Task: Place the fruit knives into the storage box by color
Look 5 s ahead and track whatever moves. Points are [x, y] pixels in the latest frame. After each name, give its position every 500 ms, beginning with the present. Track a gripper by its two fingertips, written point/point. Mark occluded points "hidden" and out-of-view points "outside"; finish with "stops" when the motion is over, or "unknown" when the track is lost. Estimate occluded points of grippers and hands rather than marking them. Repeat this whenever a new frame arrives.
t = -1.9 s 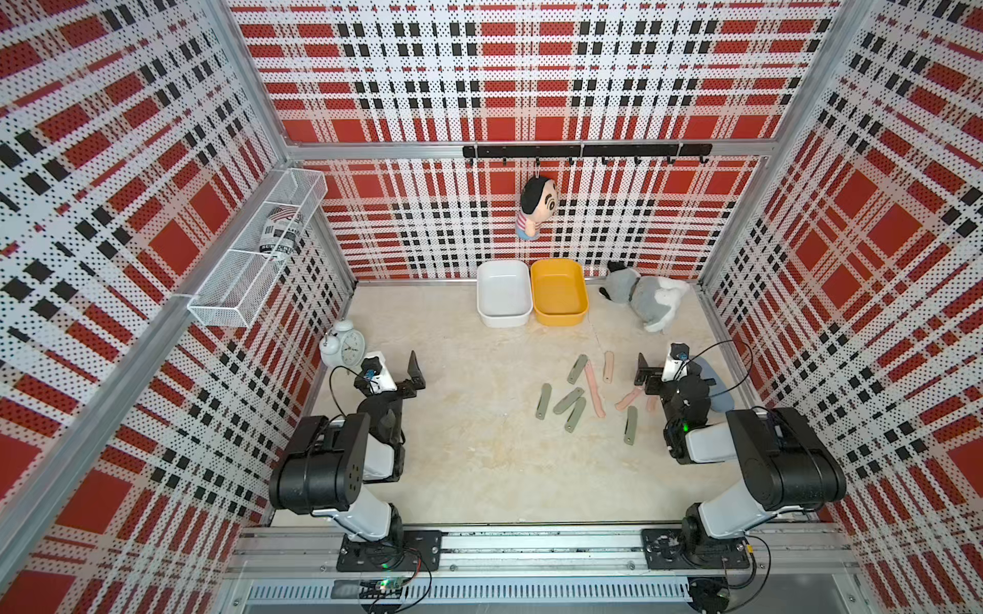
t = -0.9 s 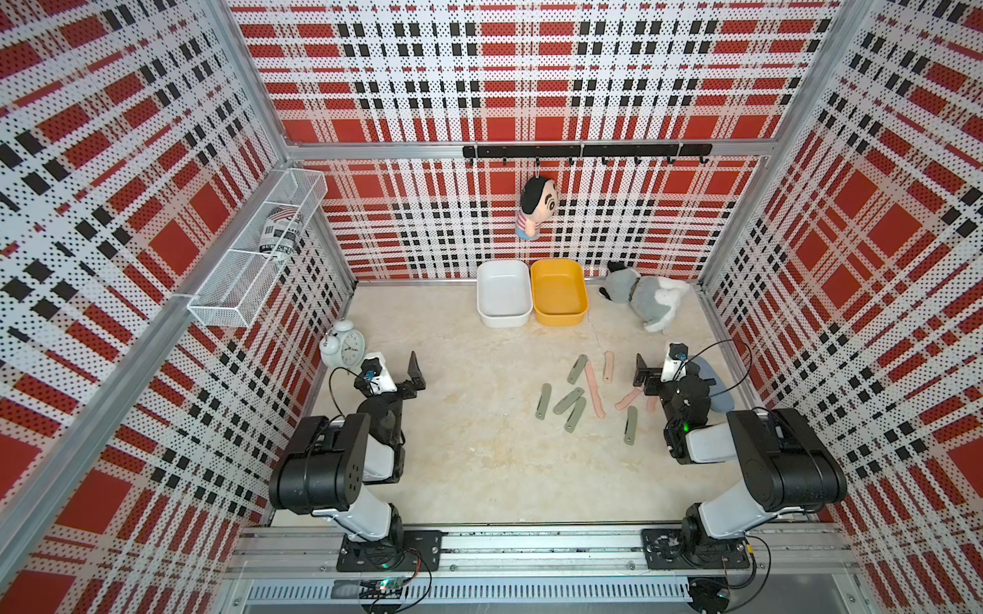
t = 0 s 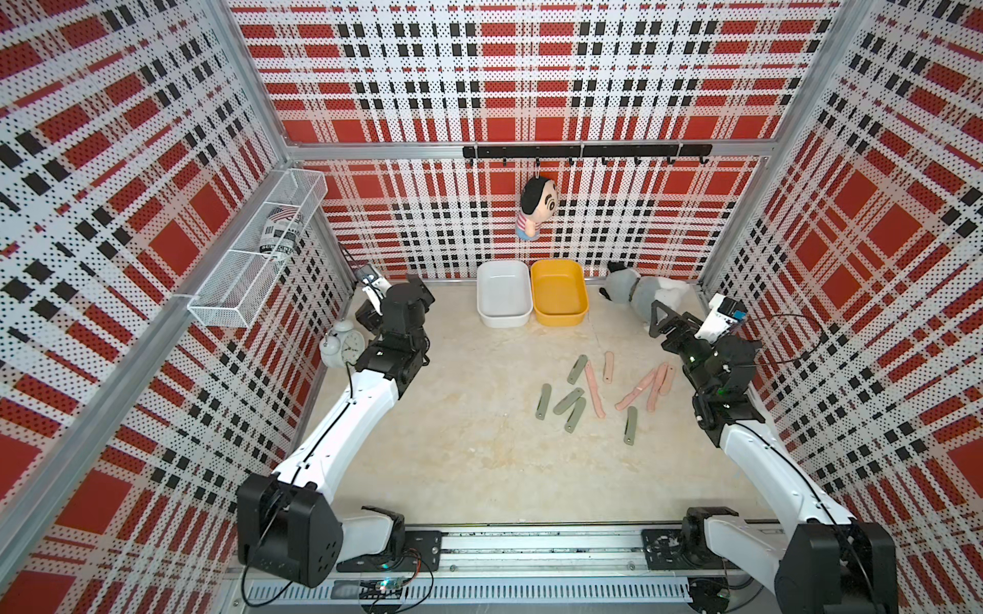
white storage box: [504, 292] [504, 292] [504, 292] [504, 292] [504, 292] [505, 292] [505, 292] [497, 295] [489, 308] [490, 340] [493, 367]
robot's left gripper: [367, 302]/[405, 277] [415, 277]/[455, 264] [461, 276]/[491, 271] [470, 293]/[496, 290] [472, 302]/[489, 301] [475, 302]/[485, 301] [477, 299]/[481, 299] [473, 301]/[476, 300] [461, 310]/[464, 310] [457, 351]/[461, 351] [464, 388]/[468, 388]
robot's right gripper: [654, 303]/[681, 314] [619, 287]/[650, 294] [604, 296]/[636, 302] [597, 305]/[629, 308] [597, 307]/[629, 310] [596, 309]/[628, 313] [596, 311]/[628, 315] [595, 312]/[627, 315] [593, 313]/[625, 316] [579, 322]/[610, 323] [566, 322]/[598, 322]

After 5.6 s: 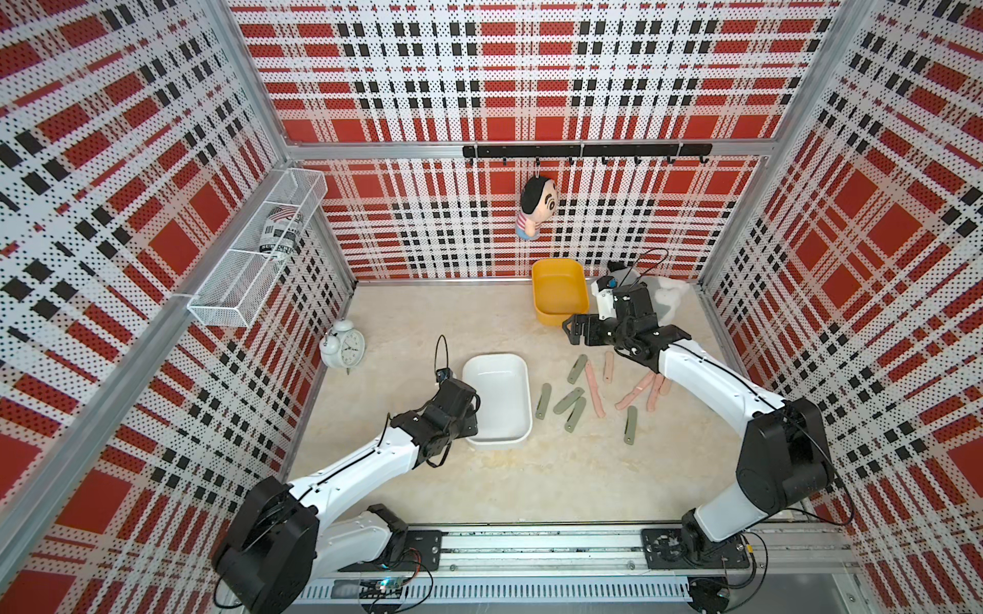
robot's left gripper: [461, 417]/[465, 416] [448, 420]/[465, 414] [438, 394]/[473, 382] [437, 374]/[472, 363] [475, 355]/[510, 353] [487, 360]/[522, 360] [487, 363]/[522, 363] [485, 367]/[520, 367] stops
robot's right gripper: [563, 326]/[594, 325] [554, 335]/[585, 332] [547, 331]/[579, 328] [549, 377]/[581, 372] [556, 377]/[587, 376] [556, 371]/[587, 372] [554, 377]/[584, 378] [555, 371]/[585, 373] [559, 363]/[588, 363] [558, 363]/[583, 362] [553, 366]/[574, 362]

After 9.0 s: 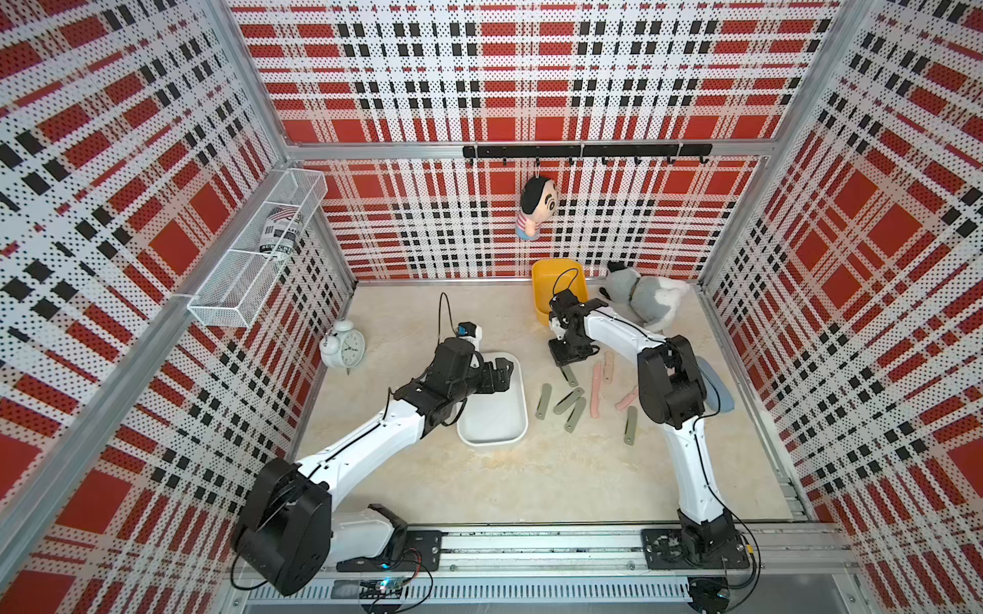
green fruit knife: [567, 371] [566, 371] [566, 371] [565, 371] [559, 363] [539, 361] [507, 379] [491, 398] stops
robot's left gripper: [477, 367]/[512, 366] [476, 369]/[511, 368] [477, 369]/[511, 368] [477, 369]/[511, 368] [475, 370]/[509, 368] [458, 376]/[492, 372] [456, 385]/[488, 379] [462, 408]/[492, 400] [461, 410]/[491, 401] [457, 409]/[488, 399] [454, 395]/[488, 385]
robot's right gripper: [556, 364]/[567, 361] [554, 363]/[566, 359] [556, 362]/[565, 359] [557, 362]/[564, 360] [554, 353]/[561, 351] [531, 340]/[539, 338] [488, 361]/[496, 358] [477, 383]/[484, 381] [477, 385]/[485, 383] [475, 381]/[493, 377] [492, 343]/[516, 338]

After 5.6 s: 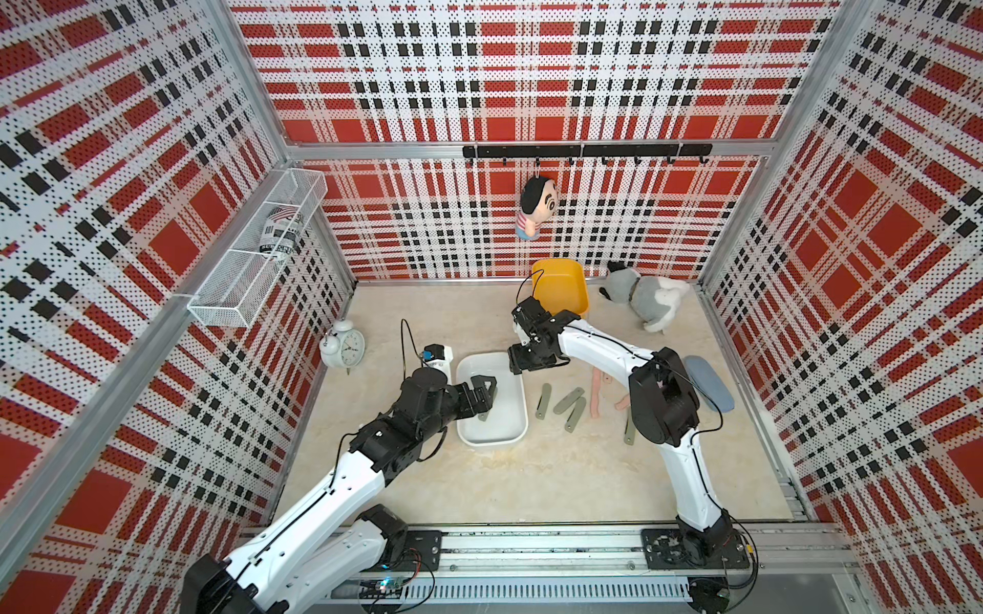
white storage box: [491, 399] [491, 398] [491, 379] stops
green fruit knife: [487, 402] [487, 401] [488, 384] stops
robot's left gripper: [460, 388]/[494, 380] [458, 395]/[492, 386] [454, 393]/[487, 384] [453, 391]/[487, 382] [459, 379]/[494, 374] [475, 406]/[508, 404] stops
robot's right gripper: [511, 369]/[532, 365] [507, 360]/[516, 359] [515, 347]/[520, 347] [511, 342]/[533, 341] [533, 335]/[558, 333] [544, 384]/[566, 382] [537, 394]/[555, 392] [534, 391]/[546, 389] stops

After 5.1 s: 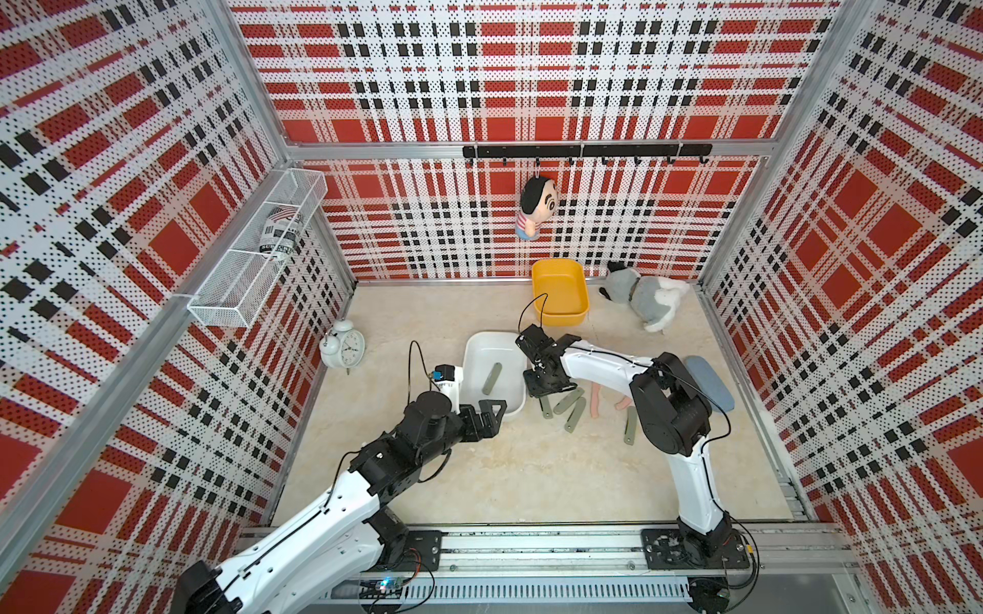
green fruit knife: [544, 402] [548, 390] [548, 376] [537, 349] [511, 354] [488, 372] [483, 376] [481, 376] [478, 376] [478, 376] hidden
robot's left gripper: [471, 407]/[505, 403] [471, 408]/[505, 404] [481, 392]/[516, 388] [480, 366]/[515, 362] [463, 388]/[497, 382] [462, 396]/[495, 390] [461, 398]/[495, 392] [461, 397]/[495, 391] [460, 396]/[493, 390] [481, 375]/[517, 376] [511, 394]/[545, 397]
robot's right gripper: [536, 391]/[544, 389] [542, 381]/[549, 380] [542, 362]/[549, 361] [534, 324]/[542, 323] [497, 348]/[504, 347] [478, 360]/[486, 360] [479, 360]/[487, 361] [479, 359]/[489, 360] [476, 354]/[493, 356] [521, 327]/[541, 329] [561, 370]/[583, 371]

